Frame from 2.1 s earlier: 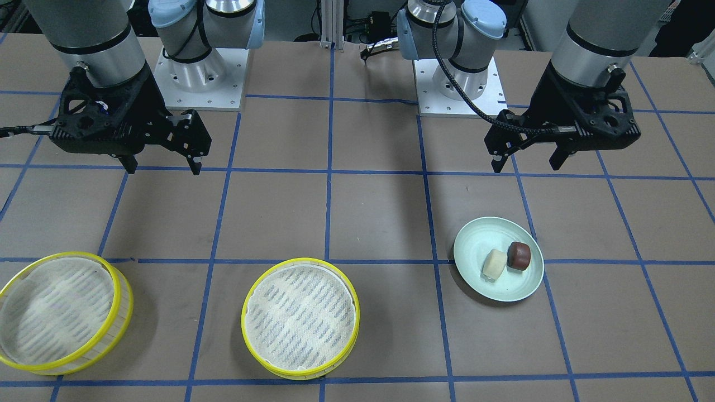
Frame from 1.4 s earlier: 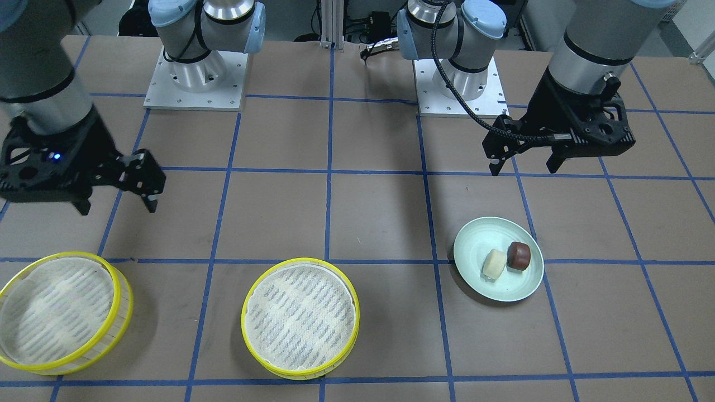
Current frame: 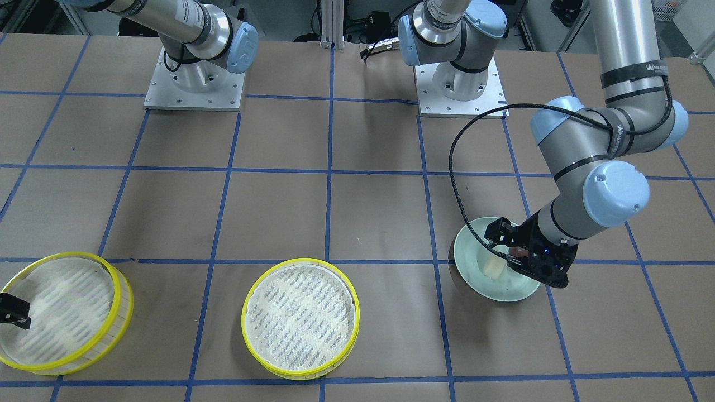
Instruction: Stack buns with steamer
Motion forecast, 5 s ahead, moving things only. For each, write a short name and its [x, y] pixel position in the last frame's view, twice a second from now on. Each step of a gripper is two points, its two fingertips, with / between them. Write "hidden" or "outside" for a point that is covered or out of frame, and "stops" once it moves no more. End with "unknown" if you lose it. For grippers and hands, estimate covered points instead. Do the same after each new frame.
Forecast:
white bun: [493, 264] [495, 271] [497, 278] [457, 295] [410, 309] [372, 311] [334, 313] [308, 314] hidden hidden hidden
yellow steamer tray with cloth liner: [63, 313] [65, 313] [67, 313] [71, 308] [84, 304] [109, 301] [134, 299] [172, 296] [235, 294] [277, 295] [286, 302]
robot's left gripper: [531, 261]/[491, 245] [516, 268]/[483, 252] [501, 270]/[495, 267] [479, 288]/[475, 288] [381, 311]/[378, 311] [334, 318]/[331, 318] [349, 316]/[316, 319] [353, 312]/[314, 319] [445, 312]/[403, 316] [554, 282]/[510, 284] [562, 263]/[522, 261]
robot's right gripper: [26, 325]/outside [22, 330]/outside [12, 332]/[6, 334] [7, 328]/[2, 329] [29, 318]/[23, 319] [59, 307]/[54, 308] [84, 304]/[79, 305] [99, 304]/[93, 304] [162, 293]/[157, 293] [232, 296]/[227, 296] [241, 305]/[236, 305]

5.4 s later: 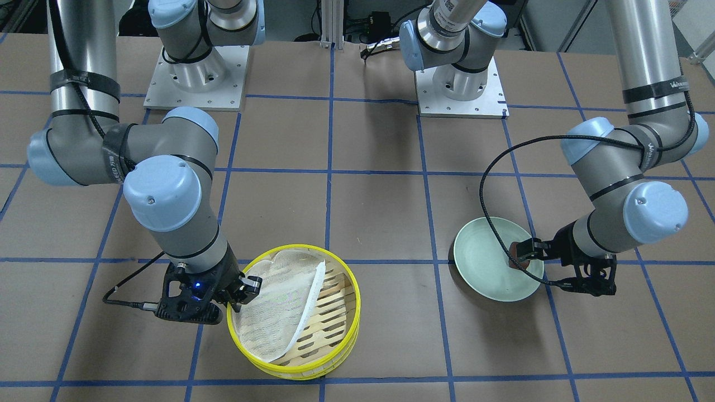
robot's left gripper: [551, 261]/[513, 258] [530, 258]/[494, 254] [538, 254]/[501, 250] [537, 255]/[500, 250] [539, 255]/[501, 251] [529, 257]/[493, 252] [524, 265]/[497, 261] [514, 280]/[507, 280] [463, 296]/[456, 298] [378, 308]/[374, 309] [336, 310]/[331, 311]
robot's right gripper: [238, 306]/[234, 306] [238, 307]/[234, 306] [239, 303]/[235, 303] [241, 302]/[236, 301] [243, 297]/[238, 296] [249, 296]/[224, 292] [254, 292]/[205, 286] [222, 213]/[163, 216] [209, 190]/[146, 198] [213, 193]/[150, 201] [213, 196]/[151, 204]

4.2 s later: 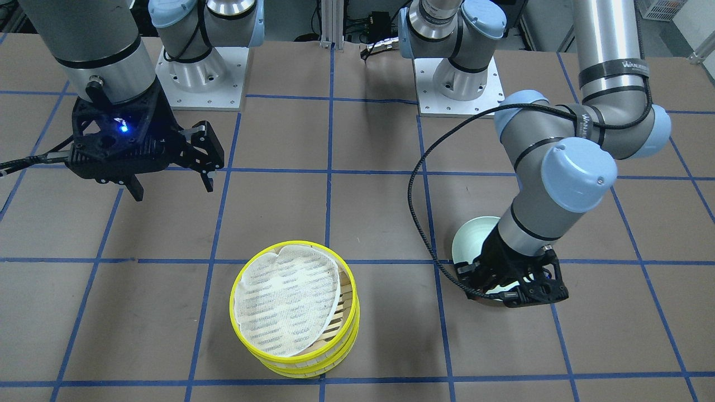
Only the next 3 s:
robot's left gripper: [433, 302]/[429, 303] [357, 308]/[352, 309] [335, 313]/[327, 315] [354, 314]/[319, 321] [418, 307]/[376, 312] [522, 261]/[472, 261] [548, 188]/[493, 187]

